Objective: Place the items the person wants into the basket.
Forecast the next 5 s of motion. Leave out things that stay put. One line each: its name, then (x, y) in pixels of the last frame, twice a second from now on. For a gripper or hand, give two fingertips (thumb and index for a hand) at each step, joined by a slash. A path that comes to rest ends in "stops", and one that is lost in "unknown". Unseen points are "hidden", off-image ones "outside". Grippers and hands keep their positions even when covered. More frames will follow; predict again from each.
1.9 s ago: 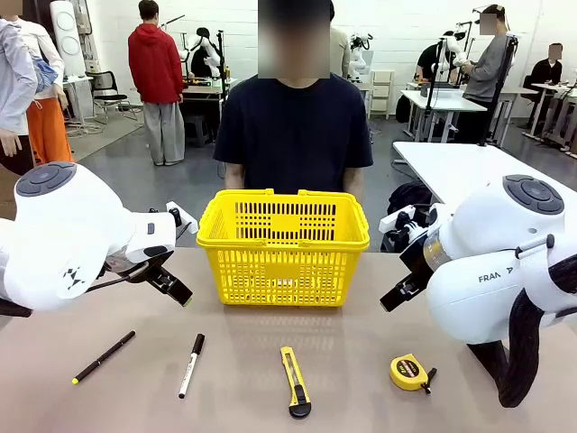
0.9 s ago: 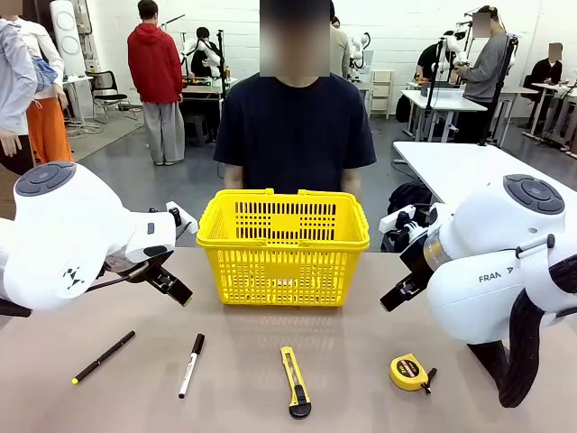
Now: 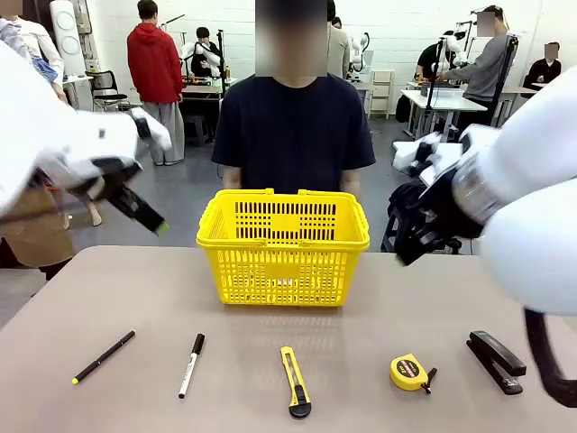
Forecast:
robot's left gripper: (166, 239)/(137, 216) (142, 171)/(112, 145) (143, 175)/(112, 148) (82, 160)/(83, 154) outside outside outside stops
robot's right gripper: (432, 242)/(396, 265) (486, 173)/(435, 203) (483, 186)/(435, 216) (545, 204)/(529, 213) outside outside outside outside stops

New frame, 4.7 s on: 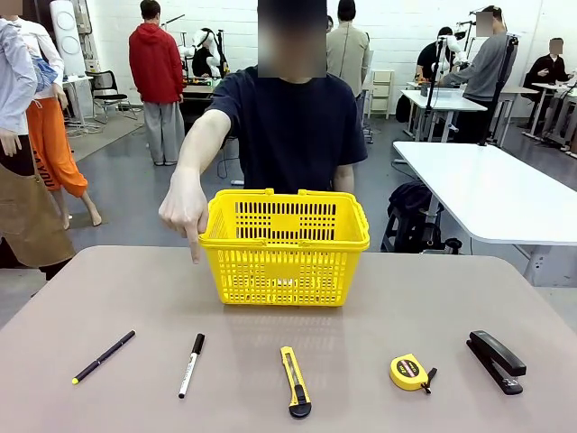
hand on the left: (202, 231)/(196, 262) (198, 233)/(192, 264) (188, 234)/(183, 264) (186, 236)/(184, 267) stops
robot's left gripper: outside outside (59, 162)/(26, 156) (122, 242)/(78, 229) (144, 276)/(100, 262) (143, 276)/(100, 262) (154, 311)/(108, 295) (196, 352)/(145, 341) (210, 361)/(161, 358) (213, 366)/(167, 365) (206, 370)/(168, 370)

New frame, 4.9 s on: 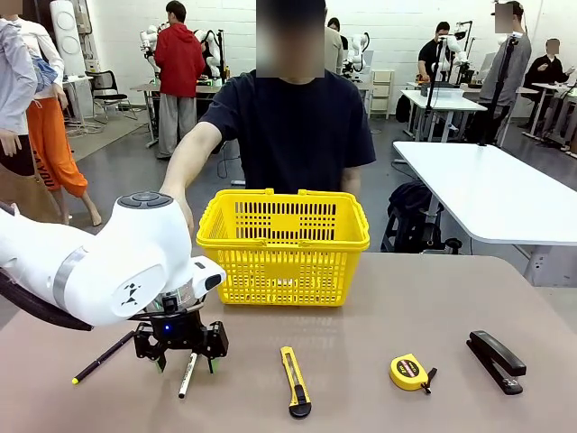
white marker with black cap: (191, 365) (192, 366) (192, 366) (189, 368) (166, 335) (139, 267) (139, 244) (143, 242) (147, 240) (216, 220) (298, 186)
robot's left gripper: (211, 368)/(164, 368) (203, 369)/(179, 368) (198, 372)/(186, 372) (195, 373)/(190, 372) (168, 360)/(163, 359) (130, 260)/(124, 258) (133, 253)/(127, 251) (134, 253)/(127, 252) (134, 253)/(127, 252) (201, 229)/(197, 225) (291, 191)/(289, 187)

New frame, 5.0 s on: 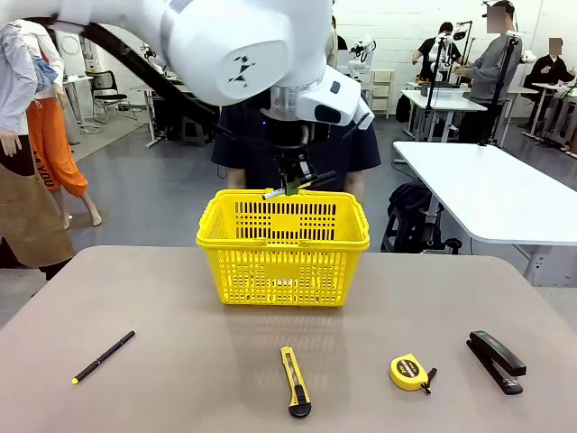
white marker with black cap: (298, 186) (288, 192) (289, 192) (291, 195) (280, 206) (273, 226) (272, 236) (273, 266) (273, 286) stops
robot's left gripper: (291, 191)/(289, 187) (283, 197)/(280, 193) (284, 197)/(281, 193) (285, 199)/(283, 196) (276, 209)/(275, 206) (264, 232)/(263, 230) (264, 241)/(263, 239) (271, 242)/(259, 226) (270, 241)/(259, 228) (272, 241)/(256, 222) (276, 211)/(251, 195)

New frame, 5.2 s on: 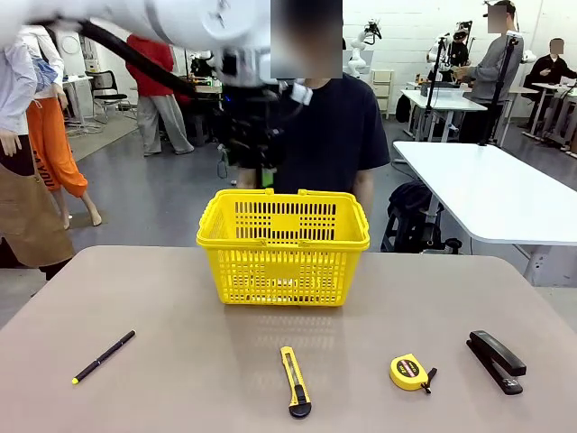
hand on the right: outside outside outside outside outside outside outside outside outside (419, 192)/(432, 207) (402, 223)/(415, 243)
robot's left gripper: (265, 185)/(234, 168) (196, 209)/(160, 187) (186, 226)/(151, 204) (186, 225)/(151, 203) (184, 220)/(151, 201) (73, 205)/(73, 194) (8, 162)/(18, 162) outside stops

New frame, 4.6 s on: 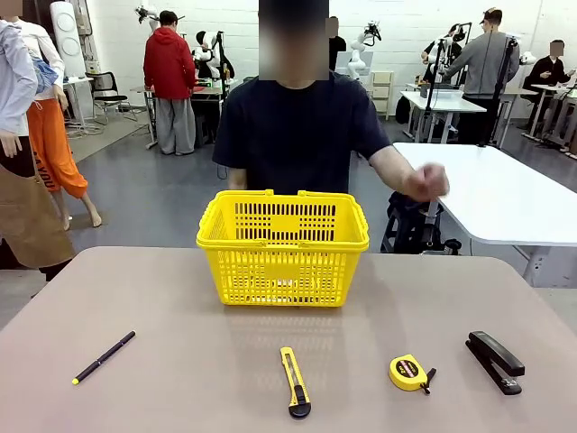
hand on the right: (419, 192)/(432, 207) (397, 231)/(411, 252) (379, 261)/(395, 287) stops
robot's right gripper: outside outside outside outside (568, 288)/(510, 285) (512, 327)/(459, 324) (508, 332)/(456, 328) (508, 332)/(456, 328) (481, 348)/(428, 345) (446, 370)/(397, 371) (436, 369)/(390, 376)

